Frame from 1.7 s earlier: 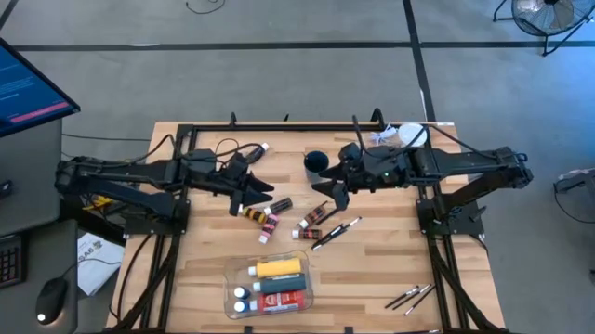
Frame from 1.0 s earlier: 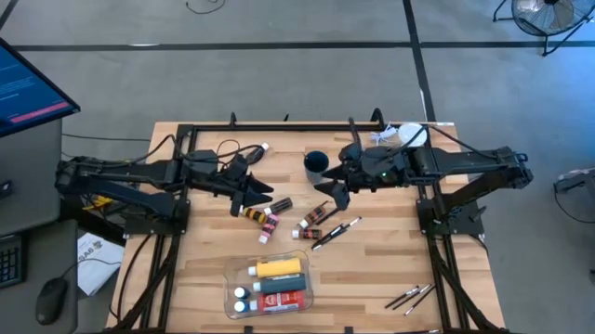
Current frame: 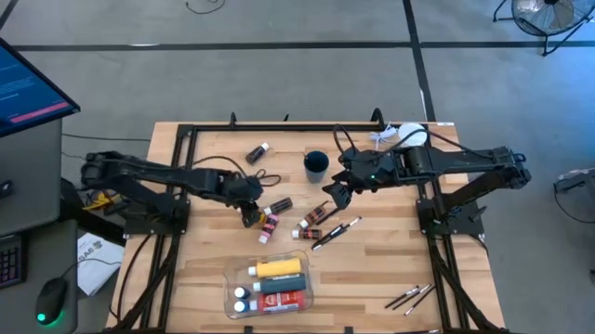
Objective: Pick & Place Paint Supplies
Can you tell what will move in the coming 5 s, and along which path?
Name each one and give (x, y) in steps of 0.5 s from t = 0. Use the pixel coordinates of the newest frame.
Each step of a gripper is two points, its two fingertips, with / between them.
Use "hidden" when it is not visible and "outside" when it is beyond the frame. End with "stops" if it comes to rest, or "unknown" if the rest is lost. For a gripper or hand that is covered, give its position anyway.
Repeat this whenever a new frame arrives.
robot's left gripper: (254, 199)/(259, 207) (264, 190)/(269, 198) (242, 156)/(249, 160) (242, 154)/(250, 160) (250, 154)/(261, 163) (246, 152)/(258, 160) (249, 155)/(258, 162) (251, 159)/(260, 166) (253, 159)/(260, 164) (254, 163)/(257, 166) (257, 149)/(260, 152)
robot's right gripper: (323, 188)/(332, 179) (323, 192)/(331, 182) (308, 179)/(315, 171) (305, 178)/(312, 170) (305, 179)/(312, 172) stops

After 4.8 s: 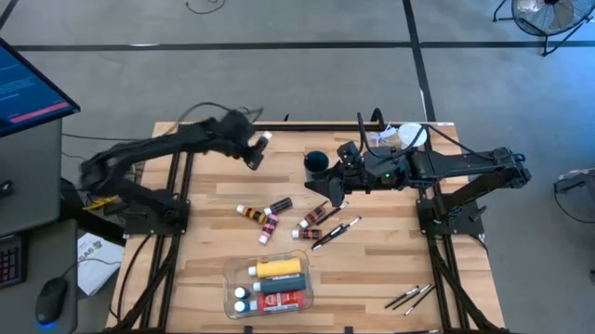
dark brown paint bottle with white cap: (260, 145) (255, 150) (249, 155) (245, 158) (245, 162) (255, 171) (256, 173) (258, 176) (264, 187) (269, 201) (270, 217)
robot's left gripper: (256, 153)/(260, 155) (247, 149)/(245, 152) (264, 172)/(263, 175) (262, 172)/(261, 174) (261, 178)/(260, 180) (268, 186)/(267, 188) (270, 189)/(269, 191) (270, 190)/(269, 192) (266, 195)/(265, 198) (248, 203)/(243, 209) (259, 209)/(256, 217)
robot's right gripper: (305, 184)/(312, 176) (284, 177)/(288, 168) (258, 171)/(260, 160) (256, 172)/(261, 161) (256, 166)/(260, 156) (256, 172)/(260, 163) (257, 182)/(261, 172) (258, 180)/(260, 175) (259, 182)/(260, 178) (269, 210)/(270, 207) (272, 223)/(274, 220)

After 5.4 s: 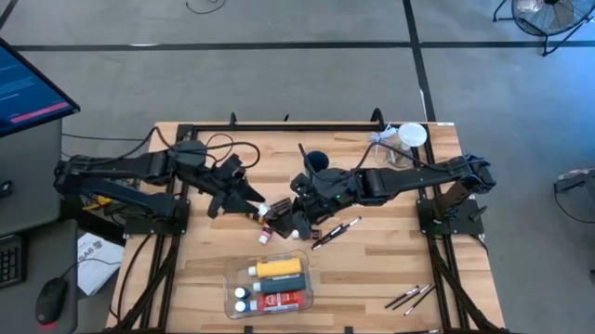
dark brown paint bottle with white cap: (272, 219) (272, 219) (272, 219) (273, 218) (270, 217) (263, 215) (257, 243) (250, 271) (245, 289) (246, 290) (244, 294)
robot's left gripper: (264, 203)/(260, 211) (275, 214)/(270, 222) (276, 214)/(270, 222) (275, 215)/(270, 220) (274, 215)/(271, 218) (262, 211)/(261, 214) (241, 234)/(242, 239) (245, 266)/(248, 272) (239, 270)/(242, 275) (238, 269)/(241, 275) (240, 276)/(243, 282)
robot's right gripper: (274, 224)/(275, 221) (274, 223)/(275, 220) (275, 224)/(276, 221) (274, 223)/(276, 220) (273, 222)/(275, 219) (269, 222)/(273, 214) (279, 240)/(279, 230) (314, 268)/(309, 256) (324, 289)/(319, 276) (325, 291)/(320, 278) (322, 286)/(318, 272)

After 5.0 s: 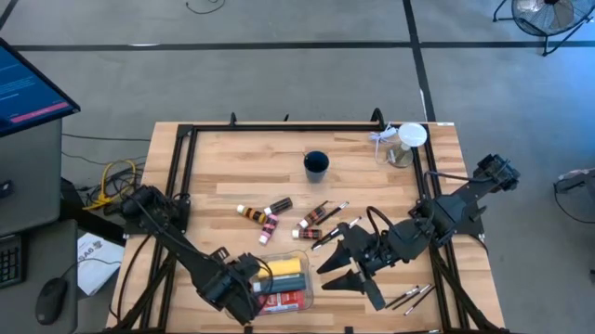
robot's left gripper: (240, 276)/(243, 282) (239, 281)/(242, 286) (241, 279)/(244, 283) (240, 284)/(243, 288) (240, 285)/(242, 289) (240, 284)/(243, 289) (239, 283)/(243, 290) (238, 282)/(243, 291) (239, 274)/(246, 285) (251, 248)/(259, 257) (258, 197)/(268, 205)
robot's right gripper: (322, 286)/(318, 272) (320, 282)/(316, 268) (319, 280)/(315, 266) (318, 280)/(315, 265) (317, 276)/(313, 262) (317, 276)/(313, 262) (317, 276)/(314, 262) (317, 277)/(314, 262) (316, 275)/(313, 261) (316, 274)/(313, 259) (307, 252)/(306, 239)

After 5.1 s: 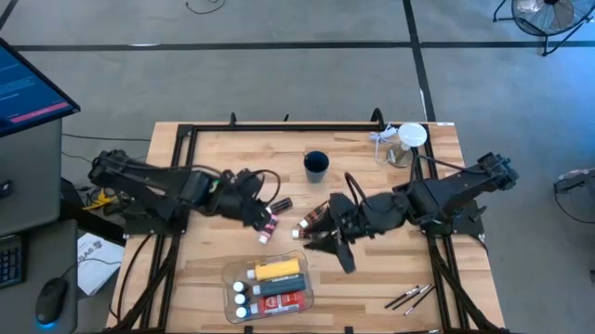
robot's left gripper: (259, 192)/(268, 201) (270, 203)/(275, 212) (272, 202)/(276, 208) (255, 195)/(260, 203) (247, 205)/(251, 212) (255, 204)/(258, 213) (264, 210)/(268, 219) (265, 204)/(269, 213) (264, 204)/(268, 212) stops
robot's right gripper: (303, 243)/(303, 231) (292, 203)/(295, 194) (292, 201)/(295, 192) (292, 200)/(295, 191) stops

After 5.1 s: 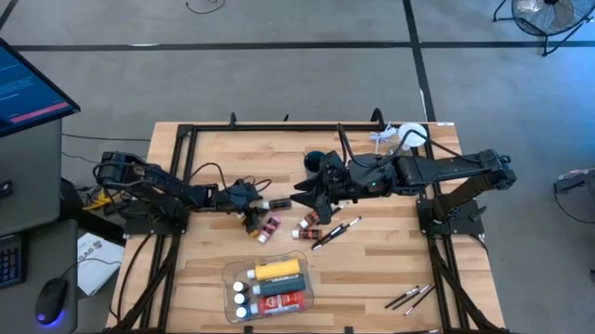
black paint bottle with white cap: (277, 204) (277, 204) (278, 202) (277, 204) (266, 206) (255, 204) (245, 216) (236, 236) hidden hidden hidden
robot's left gripper: (262, 200)/(265, 209) (263, 202)/(266, 210) (265, 205)/(267, 210) (265, 208)/(266, 210) (255, 209)/(256, 210) (243, 203)/(243, 204) (230, 210)/(230, 212) (229, 236)/(229, 239) (231, 270)/(231, 273) (232, 267)/(232, 269) (221, 269)/(222, 272)
robot's right gripper: (291, 196)/(295, 187) (291, 196)/(295, 187) (291, 196)/(295, 187) (291, 196)/(295, 186) (291, 196)/(295, 186) (291, 196)/(295, 187) (293, 199)/(298, 189) (307, 209)/(313, 200) (317, 227)/(322, 216) (319, 239)/(322, 227) (318, 239)/(322, 227)

